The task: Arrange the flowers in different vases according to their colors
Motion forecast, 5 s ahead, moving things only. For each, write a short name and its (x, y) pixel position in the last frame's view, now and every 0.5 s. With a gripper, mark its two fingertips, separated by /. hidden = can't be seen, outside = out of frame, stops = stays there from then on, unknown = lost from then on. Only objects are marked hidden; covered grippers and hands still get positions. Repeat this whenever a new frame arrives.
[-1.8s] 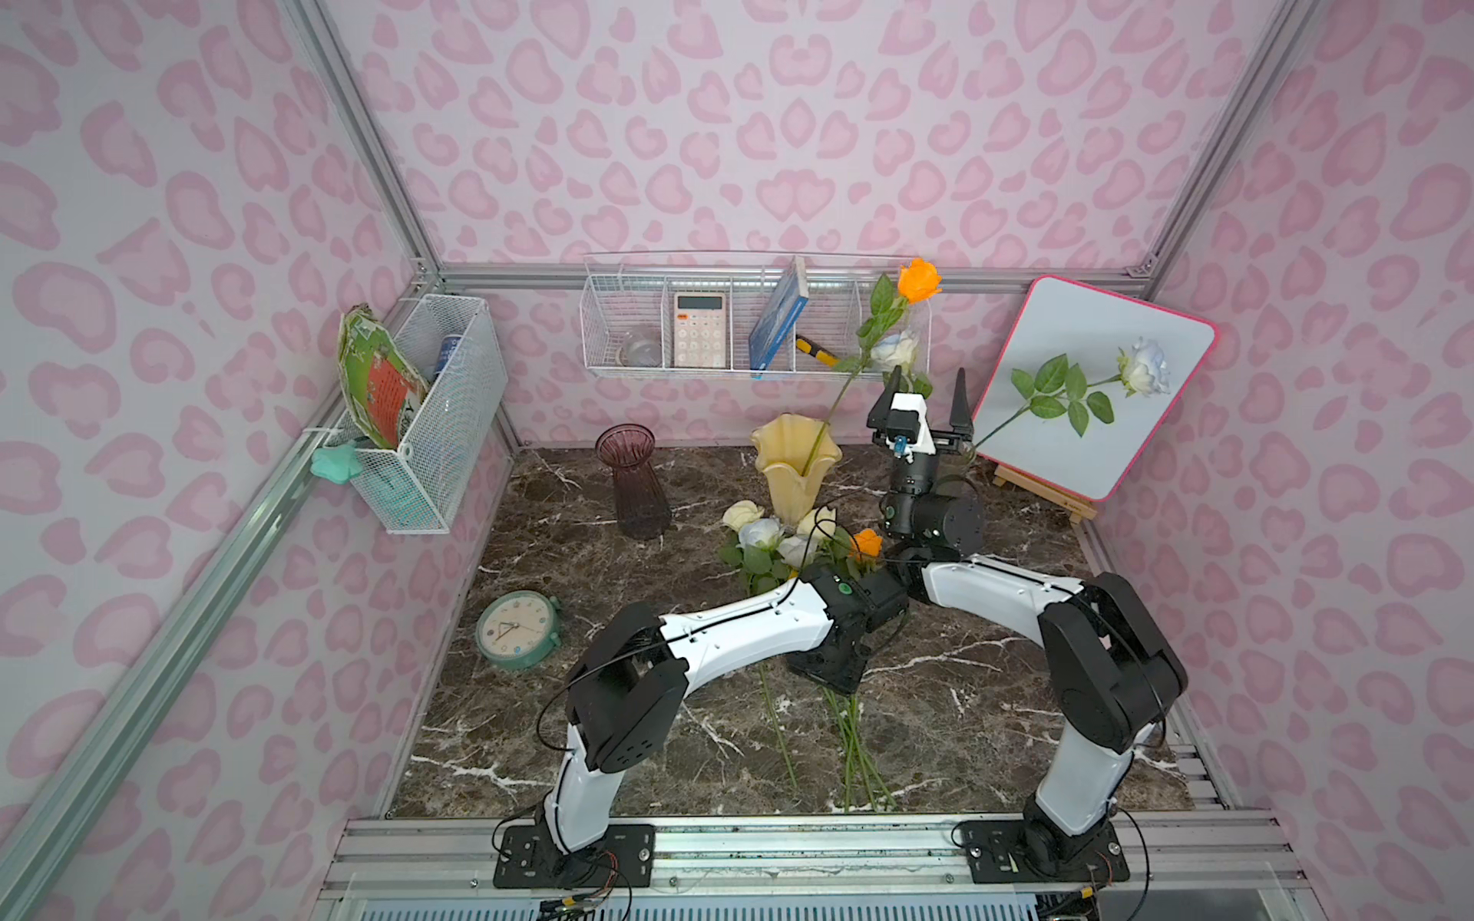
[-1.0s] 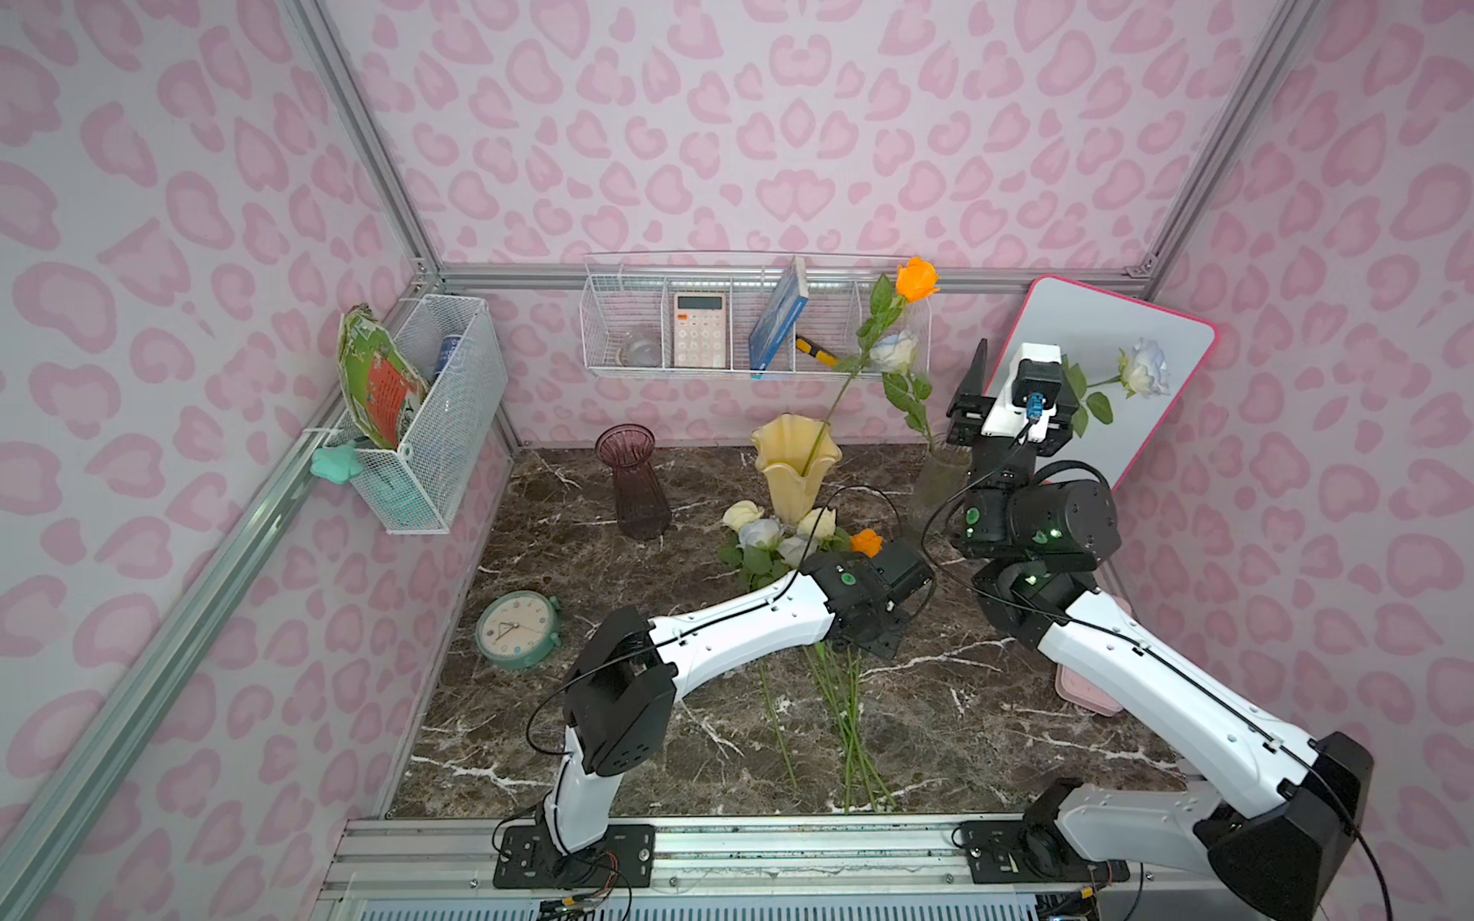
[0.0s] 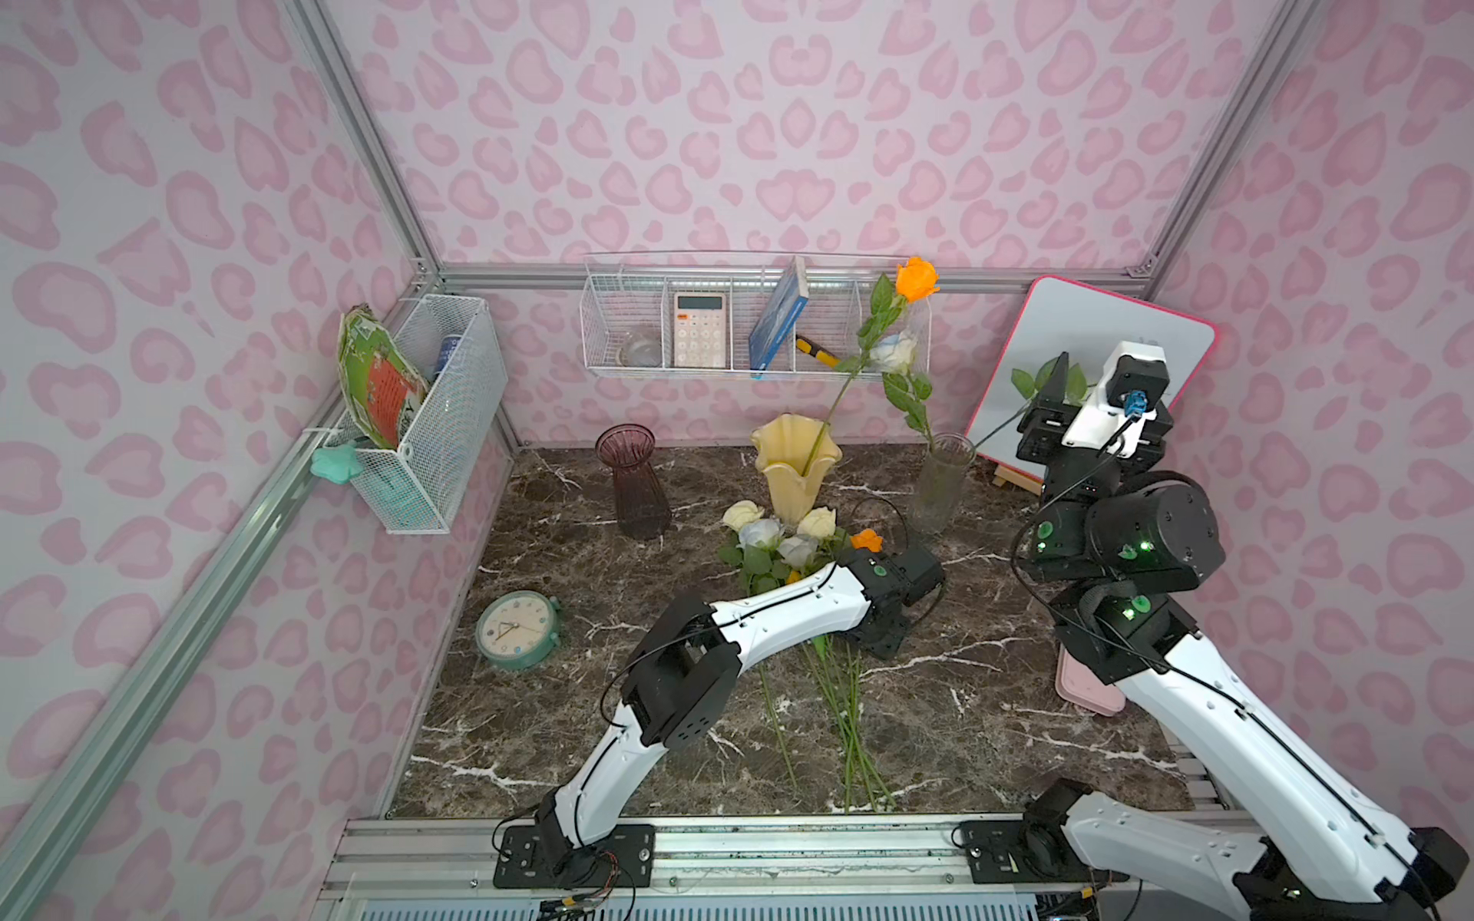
orange rose: (850, 640) (850, 640) (858, 638) (869, 624) (873, 564) (765, 454) (659, 345) (613, 267) (659, 226) (739, 258) (794, 382)
robot's left gripper: (855, 633)/(880, 646) (859, 639)/(880, 650) (853, 648)/(867, 656) (870, 630)/(873, 632) (870, 593)/(874, 595) (806, 525)/(810, 527) (672, 412)/(677, 413) (627, 323)/(631, 324) (680, 285)/(684, 286) (760, 312)/(764, 313) (793, 401)/(807, 408)
robot's right gripper: (1063, 356)/(1134, 368) (1066, 367)/(1137, 379) (1068, 370)/(1139, 382) (1070, 348)/(1143, 358) (1086, 321)/(1149, 333) (1023, 397)/(1072, 409) (881, 501)/(917, 504) (852, 583)/(886, 586) (860, 600)/(894, 605) (868, 607)/(902, 612) (865, 620)/(900, 624)

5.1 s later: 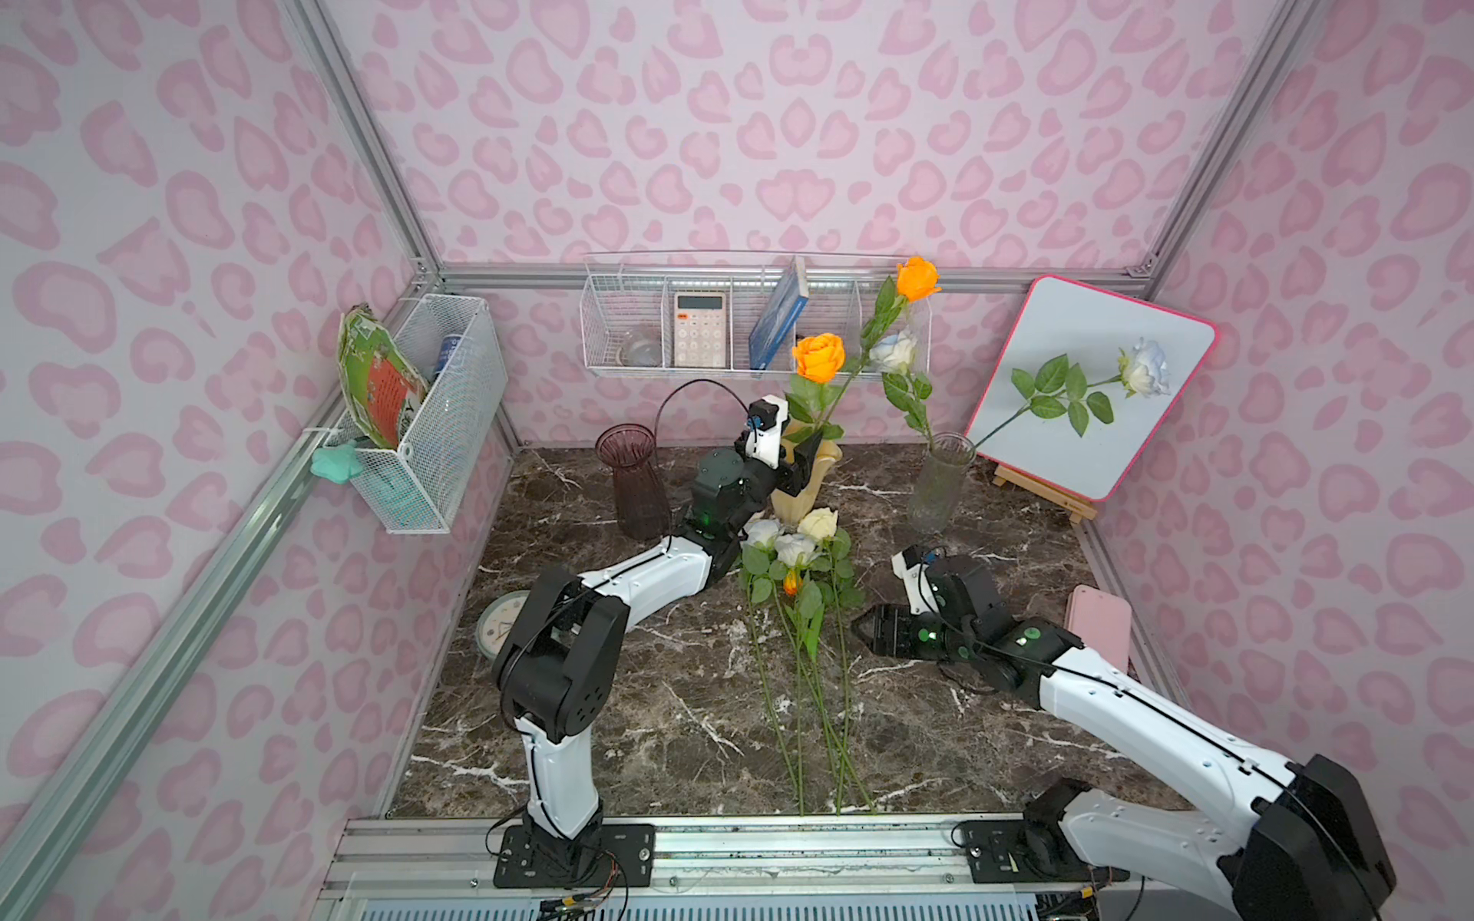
orange rose: (808, 414) (866, 428) stops
pale blue rose: (797, 640) (797, 640) (797, 640) (806, 586) (915, 428) (1090, 319) (1065, 293) (1014, 315) (997, 348) (973, 373) (958, 387)
robot's left gripper: (788, 417)/(820, 431) (732, 417)/(780, 434) (681, 518)/(727, 530) (668, 604)/(709, 606) (698, 625)/(736, 624) (726, 613)/(764, 613) (733, 613)/(771, 614) (732, 622)/(770, 623) (731, 623)/(768, 624) (731, 628)/(764, 625) (746, 647)/(773, 645)
robot's right gripper: (851, 627)/(885, 630) (787, 696)/(817, 694) (782, 702)/(799, 702) (778, 644)/(781, 644) (867, 507)/(870, 507) (1012, 399)/(1016, 400) (999, 372)/(1002, 372) (970, 394)/(973, 395) (959, 409)/(973, 412) (922, 408)/(973, 413) (905, 434)/(961, 434)

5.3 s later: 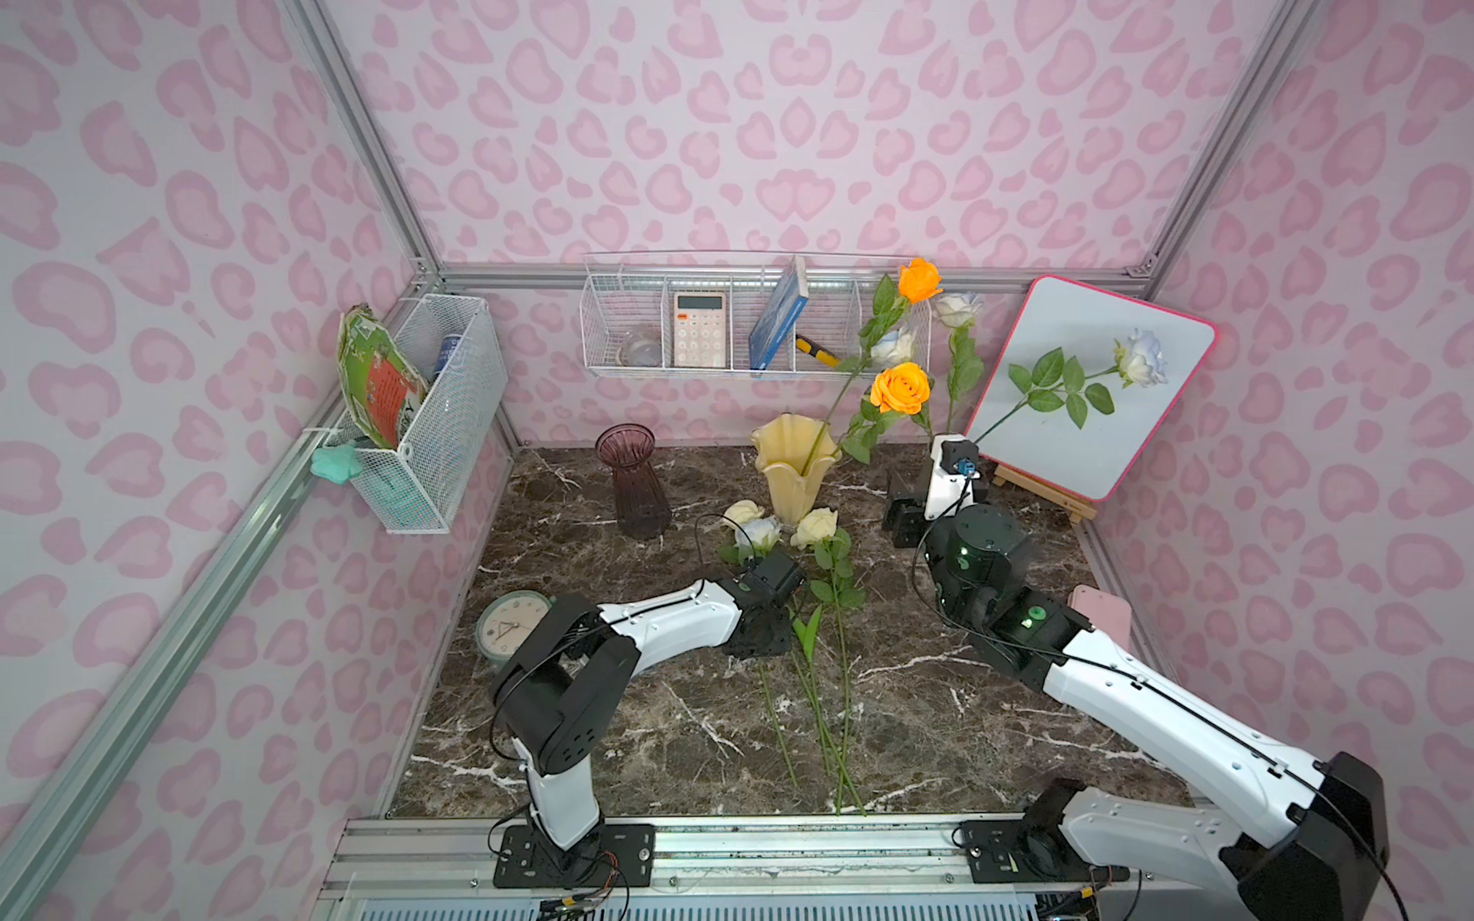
cream rose: (758, 617) (757, 616) (753, 607) (738, 563) (707, 477) (690, 404) (668, 352) (653, 294) (626, 230) (624, 249) (622, 277)
pale blue rose: (790, 638) (791, 638) (798, 645) (801, 661) (792, 661) (791, 659) (786, 647) (782, 579) (834, 426) (974, 274) (1018, 237)
robot's left gripper: (756, 644)/(775, 643) (753, 653)/(761, 652) (746, 650)/(749, 650) (724, 629)/(728, 629) (690, 558)/(694, 559) (665, 492)/(669, 493) (645, 456)/(650, 456) (650, 400)/(654, 401) (616, 340)/(620, 340) (615, 336)/(619, 336) (608, 352)/(612, 352)
robot's right gripper: (890, 471)/(943, 468) (872, 562)/(919, 557) (834, 618)/(876, 607) (785, 645)/(823, 630) (766, 664)/(794, 650) (769, 671)/(793, 660) (777, 658)/(779, 657) (761, 597)/(764, 596) (827, 442)/(830, 441) (941, 339)/(946, 339) (985, 292)/(990, 292)

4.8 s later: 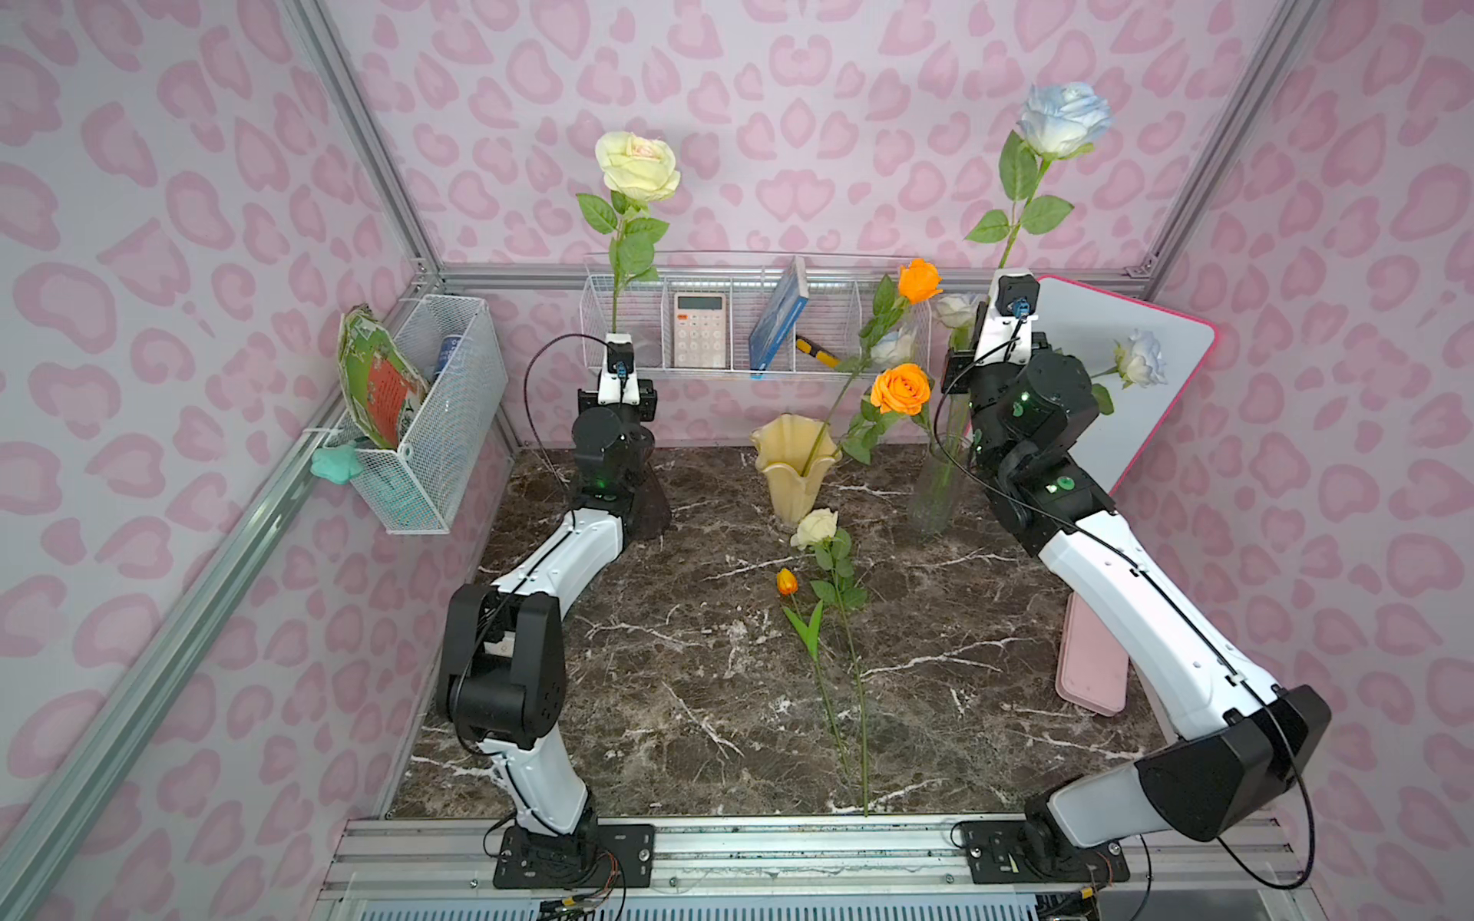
cream rose: (624, 267) (620, 292) (624, 313) (638, 352) (649, 382) (648, 380) (649, 382) (666, 385) stops
pale blue rose: (1016, 239) (1023, 233) (983, 269) (955, 322) (931, 366) (925, 378) (933, 389) (958, 417) (949, 437) stops
robot's left gripper: (614, 348)/(618, 348) (613, 366)/(616, 366) (617, 380)/(620, 380) (609, 390)/(634, 391) (609, 390)/(641, 390) (610, 392)/(643, 393) (614, 395)/(645, 397) (615, 404)/(647, 407) (613, 409)/(645, 411) (595, 405)/(633, 405) (602, 427)/(640, 431)
robot's right gripper: (978, 305)/(983, 305) (994, 288)/(999, 288) (968, 319)/(972, 319) (949, 318)/(971, 318) (957, 315)/(984, 315) (940, 319)/(1006, 321) (951, 347)/(1022, 353) (965, 396)/(1031, 411) (953, 450)/(1016, 464) (953, 482)/(1018, 494) (953, 534)/(1018, 544)

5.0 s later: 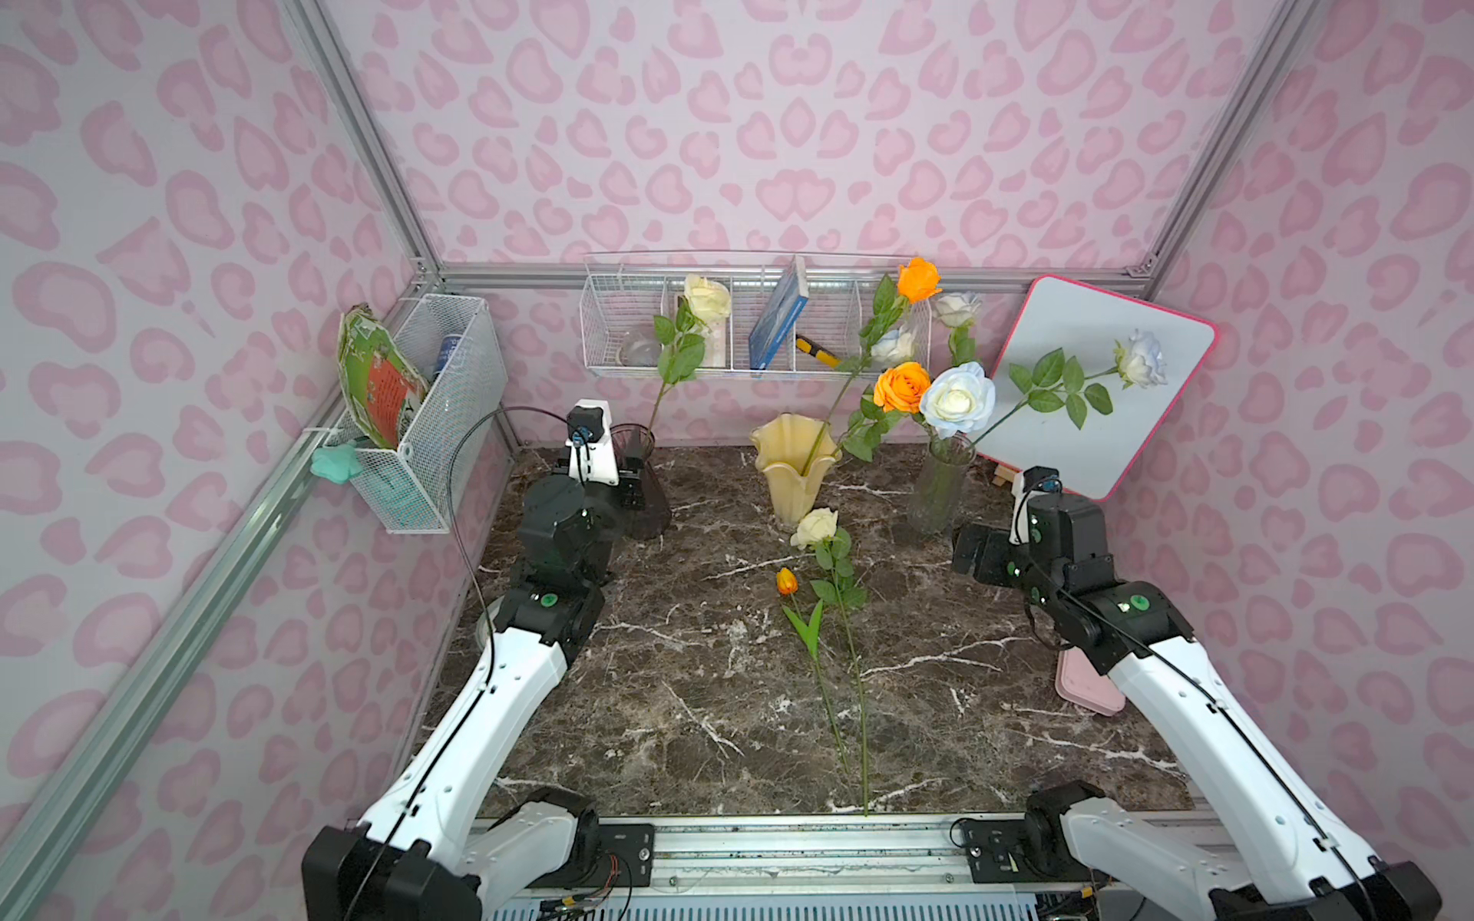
cream rose: (843, 626) (843, 626) (843, 626) (843, 626) (855, 632) (884, 608) (896, 587) (905, 571) (899, 508) (894, 410) (914, 296)
orange tulip: (806, 638) (806, 638) (806, 638) (806, 638) (802, 638) (808, 638) (808, 638) (811, 638) (811, 638) (827, 572) (809, 444)
robot's left gripper: (602, 427)/(640, 431) (683, 552)/(716, 561) (723, 629)/(754, 637) (726, 659)/(758, 666) (737, 672)/(770, 678) (769, 679)/(803, 677) (798, 684)/(833, 680) (807, 683)/(830, 681) (812, 681)/(814, 681) (825, 633)/(828, 634) (790, 514)/(793, 515)
robot's right gripper: (953, 534)/(1018, 544) (879, 623)/(932, 622) (830, 634)/(866, 628) (839, 644)/(859, 639) (850, 637)/(853, 636) (882, 616)/(885, 615) (894, 597)/(897, 596) (904, 585)/(908, 584) (897, 543)/(901, 542) (889, 473)/(893, 471) (893, 388)/(897, 387)

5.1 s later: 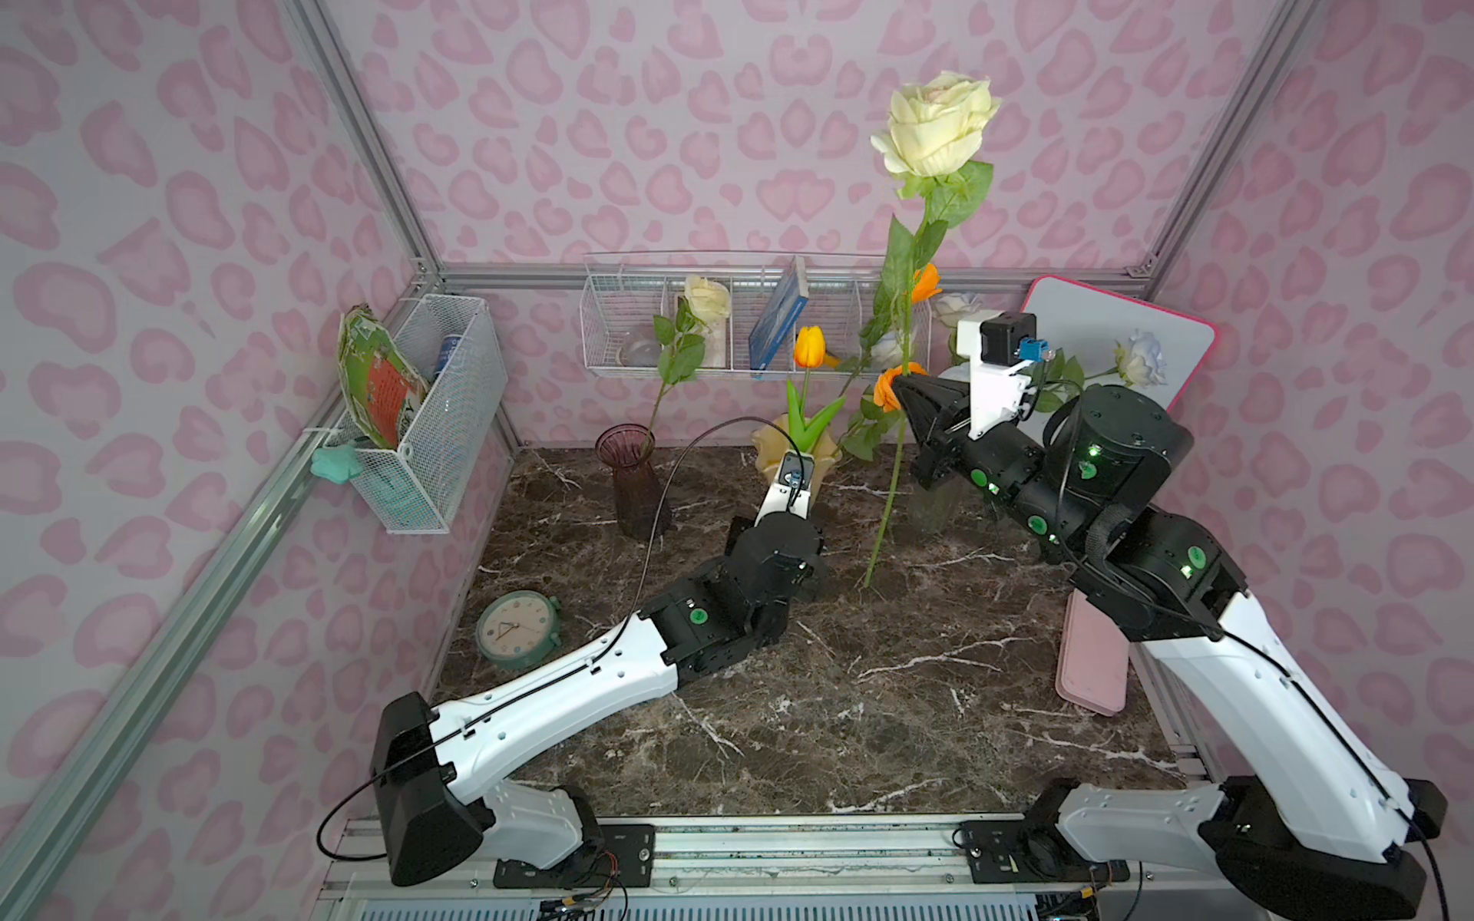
cream rose: (917, 281) (910, 272) (911, 283) (915, 297) (908, 314) (876, 318) (837, 334) (825, 332) (778, 283) (646, 228) (604, 242)
orange tulip: (806, 426) (793, 312) (796, 316) (796, 365) (786, 411) stops
robot's left gripper: (785, 493)/(789, 494) (782, 372)/(785, 372) (791, 370)/(794, 370) (782, 410)/(810, 414) (773, 400)/(822, 411) (806, 461)/(844, 488) (839, 491)/(860, 510) (845, 496)/(848, 498) (785, 452)/(789, 455) (675, 372)/(679, 374) (617, 343)/(622, 344)
robot's right gripper: (895, 381)/(899, 379) (884, 366)/(888, 364) (902, 366)/(906, 364) (902, 375)/(906, 374) (891, 391)/(895, 389) (866, 396)/(870, 395) (825, 418)/(829, 416) (812, 428)/(833, 417) (805, 461)/(861, 425) (815, 569)/(860, 534) (828, 607)/(873, 579)

